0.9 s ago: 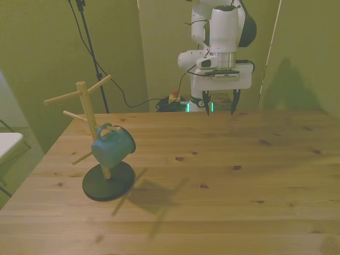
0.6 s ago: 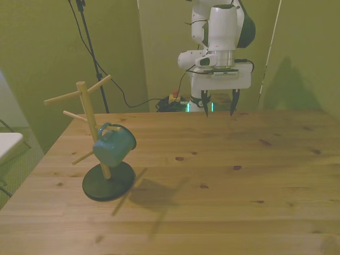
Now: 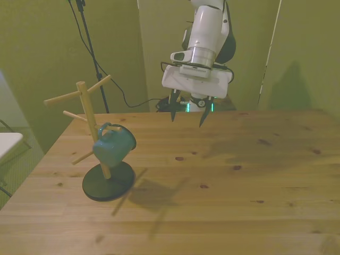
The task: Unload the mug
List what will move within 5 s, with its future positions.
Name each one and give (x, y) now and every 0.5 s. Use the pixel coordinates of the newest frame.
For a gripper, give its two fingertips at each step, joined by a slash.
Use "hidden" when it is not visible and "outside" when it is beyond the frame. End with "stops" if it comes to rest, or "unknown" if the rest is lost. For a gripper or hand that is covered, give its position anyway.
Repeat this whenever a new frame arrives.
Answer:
gripper: (174, 120)/(199, 125) (160, 133)/(186, 142) (143, 135)/(168, 147) (132, 137)/(156, 150) (126, 143)/(148, 157) (118, 149)/(139, 165) (115, 149)/(135, 165) (118, 152)/(130, 162) (124, 156)/(126, 158) (126, 157)/(126, 157) (128, 154)/(128, 154)

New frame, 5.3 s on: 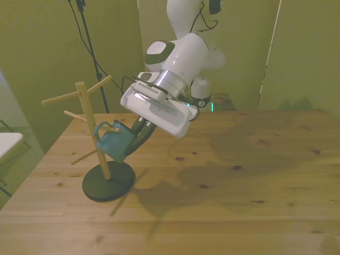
blue enamel mug: (115, 141) (117, 141) (125, 139) (140, 137) (174, 140) (200, 142) (218, 145) (208, 155) (202, 160) stops
gripper: (129, 152)/(129, 152) (131, 149)/(131, 149) (140, 147)/(140, 147) (158, 145)/(158, 145) (202, 153)/(202, 153) (241, 153)/(241, 153) (233, 144)/(233, 144) (222, 154)/(222, 154) (216, 160)/(216, 160) stops

